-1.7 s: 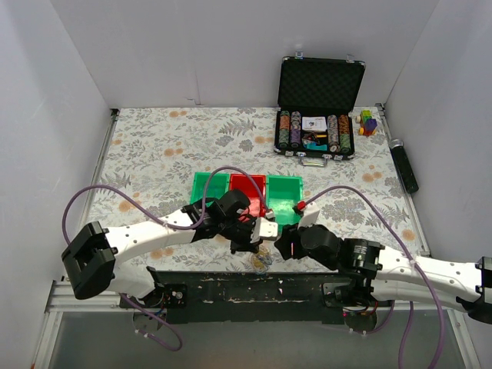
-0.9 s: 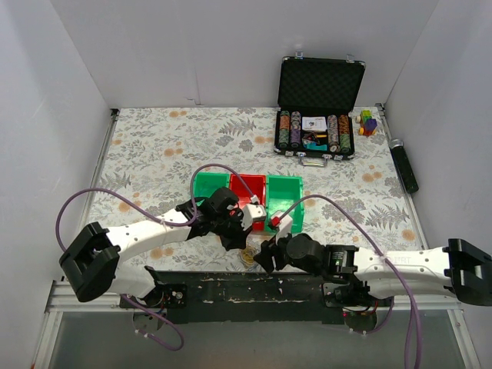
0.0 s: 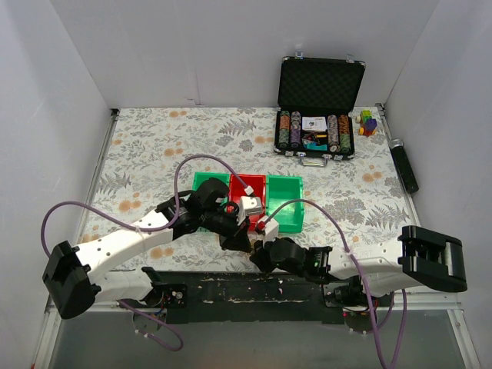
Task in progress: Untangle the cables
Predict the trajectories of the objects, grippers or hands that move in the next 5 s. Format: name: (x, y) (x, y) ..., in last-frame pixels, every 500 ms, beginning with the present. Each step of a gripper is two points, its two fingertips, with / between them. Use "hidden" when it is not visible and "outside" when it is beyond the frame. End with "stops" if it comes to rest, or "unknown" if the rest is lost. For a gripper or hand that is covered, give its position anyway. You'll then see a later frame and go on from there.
blue cable: hidden (258, 251) (259, 248) (254, 239) (249, 240) (244, 244) (249, 253) (245, 256) (247, 253) (251, 251) (249, 250)
yellow cable: (251, 249) (253, 247) (254, 241) (249, 226) (246, 228) (243, 237) (248, 245) (243, 249) (244, 247) stops
white cable: hidden (254, 247) (256, 242) (251, 229) (247, 231) (244, 237) (250, 245) (244, 249) (246, 247) (250, 243) (248, 243)
robot's left gripper: (251, 250)/(251, 251) (246, 244)/(246, 245) (236, 227)/(237, 229) (231, 191)/(231, 193) (229, 200)/(230, 202) (240, 220)/(241, 222) (242, 223)/(242, 225) (243, 223)/(243, 225) (242, 223)/(242, 225) (244, 222)/(244, 224) (246, 220)/(246, 222)
robot's right gripper: (250, 256)/(253, 254) (263, 256)/(263, 256) (270, 255)/(270, 255) (267, 253)/(267, 253) (265, 255)/(271, 251) (255, 249)/(264, 241) (249, 237)/(259, 229) (245, 236)/(255, 227) (254, 230)/(269, 219) (250, 236)/(266, 224) (245, 234)/(260, 223)

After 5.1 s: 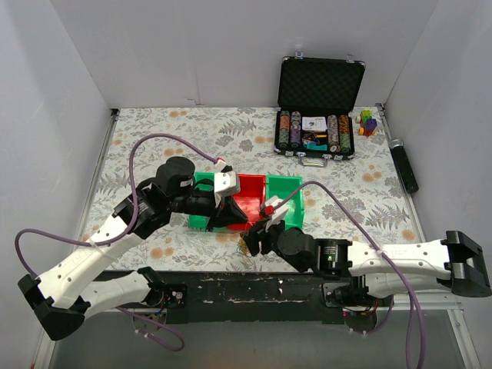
blue cable: (248, 250) (240, 249) (239, 279) (239, 291) (239, 291) (240, 291) (243, 284) (247, 273) (247, 269) (250, 263) (268, 245)
yellow cable: (245, 244) (236, 242) (231, 273) (231, 286) (231, 287) (233, 288) (236, 283) (242, 272) (242, 268) (241, 261) (238, 255)
white cable: (247, 244) (237, 243) (233, 271) (233, 282) (233, 283) (235, 284) (239, 280) (245, 269) (250, 260) (255, 248) (252, 249)
robot's left gripper: (247, 219)/(248, 221) (255, 212)/(255, 214) (258, 177)/(258, 179) (241, 217)/(242, 219) (239, 257)/(234, 278) (237, 270)/(231, 288) (237, 275)/(236, 277) (243, 261)/(243, 263) (243, 256)/(243, 258) (236, 258)/(235, 260) (234, 254)/(234, 256)
robot's right gripper: (241, 232)/(256, 222) (231, 223)/(244, 214) (241, 241)/(251, 234) (254, 248)/(261, 243) (257, 262)/(263, 256) (260, 273)/(266, 267) (259, 271)/(265, 265) (253, 269)/(259, 262) (258, 259)/(258, 259) (276, 243)/(276, 243) (290, 231)/(290, 231)

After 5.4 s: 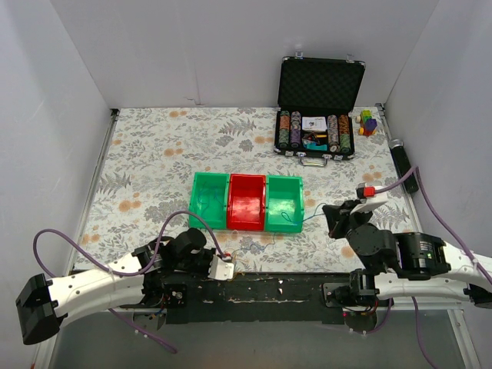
blue cable: (295, 219) (323, 199) (346, 170) (307, 165) (262, 164) (229, 161) (215, 154) (206, 151) (207, 144) (210, 144) (210, 149)
yellow cable: (232, 263) (230, 264) (230, 264) (230, 265) (227, 260) (224, 255) stops
white cable: (251, 249) (242, 251) (239, 252) (238, 252) (235, 245) (233, 240) (232, 242) (231, 246) stops
robot's left gripper: (218, 265)/(218, 267) (218, 264)/(217, 266) (218, 263)/(217, 265) (231, 236)/(227, 269) (236, 210)/(240, 245) (220, 173)/(239, 204) (199, 159)/(225, 186) (189, 144)/(221, 166) (188, 128)/(221, 148) (180, 127)/(212, 145) (182, 131)/(211, 150)
robot's right gripper: (325, 206)/(325, 206) (359, 179)/(359, 179) (392, 155)/(392, 155) (331, 155)/(331, 155) (288, 144)/(288, 144) (248, 145)/(248, 145) (237, 135)/(237, 135) (225, 134)/(225, 134) (229, 117)/(229, 117) (227, 126)/(227, 126) (225, 124)/(225, 124)

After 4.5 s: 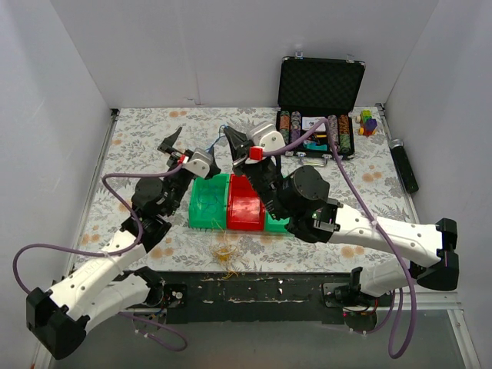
blue cable: (211, 144) (210, 149) (204, 154) (198, 166) (205, 189) (205, 198) stops
robot's left gripper: (180, 127)/(212, 146) (183, 132)/(211, 151) (189, 157)/(213, 179) (165, 154)/(198, 171) (166, 148)/(199, 162) (162, 144)/(196, 157) (167, 146)/(200, 159) (169, 148)/(201, 164) (204, 189)/(218, 219) (216, 218)/(217, 247) (218, 232)/(215, 257)
robot's right gripper: (227, 126)/(227, 126) (225, 125)/(225, 125) (213, 143)/(213, 143) (213, 155)/(213, 155) (220, 174)/(220, 174) (213, 187)/(213, 187) (211, 192)/(213, 190) (207, 181)/(215, 177) (240, 197)/(251, 191) (244, 244)/(251, 238) (236, 248)/(243, 242)

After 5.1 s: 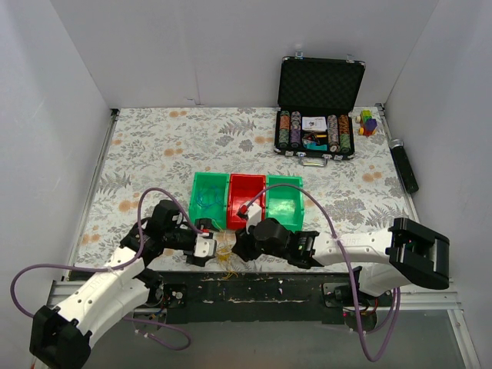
robot's left gripper: (219, 232)/(215, 257) (220, 238)/(217, 255) (224, 252)/(222, 259) (224, 254)/(223, 260) (225, 252)/(223, 259) (225, 251)/(223, 260) (225, 249)/(224, 259) (221, 252)/(220, 255) (226, 249)/(226, 251) (235, 242)/(235, 244) (239, 240)/(238, 242)
robot's right gripper: (232, 248)/(239, 242) (229, 249)/(231, 247) (242, 247)/(242, 247) (243, 262)/(249, 255) (234, 257)/(235, 255) (235, 255)/(235, 255) (244, 253)/(246, 251) (235, 257)/(240, 251) (226, 247)/(231, 241) (236, 245)/(241, 238) (242, 248)/(246, 241)

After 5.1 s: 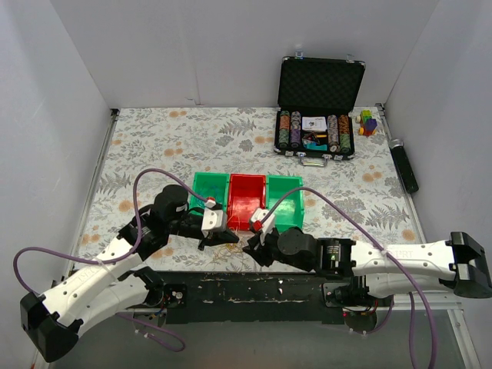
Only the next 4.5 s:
yellow cable: (230, 248) (231, 254) (231, 257) (233, 259) (236, 261) (241, 243) (242, 251) (236, 247) (231, 245) (232, 252)
white cable: (234, 247) (236, 249) (236, 251) (238, 254) (241, 257) (242, 246) (242, 250) (237, 247) stops
robot's left gripper: (239, 240)/(238, 242) (238, 243)/(238, 245) (239, 245)/(238, 247) (239, 247)/(239, 249) (242, 227)/(243, 249) (241, 224)/(244, 238) (240, 229)/(242, 243) (241, 216)/(245, 226) (242, 217)/(246, 227) (241, 226)/(244, 237)
robot's right gripper: (243, 248)/(247, 241) (247, 250)/(254, 239) (243, 250)/(255, 230) (242, 244)/(243, 243) (245, 241)/(245, 241) (243, 238)/(243, 238) (246, 236)/(246, 236) (238, 239)/(238, 239) (235, 233)/(235, 233) (246, 216)/(246, 216)

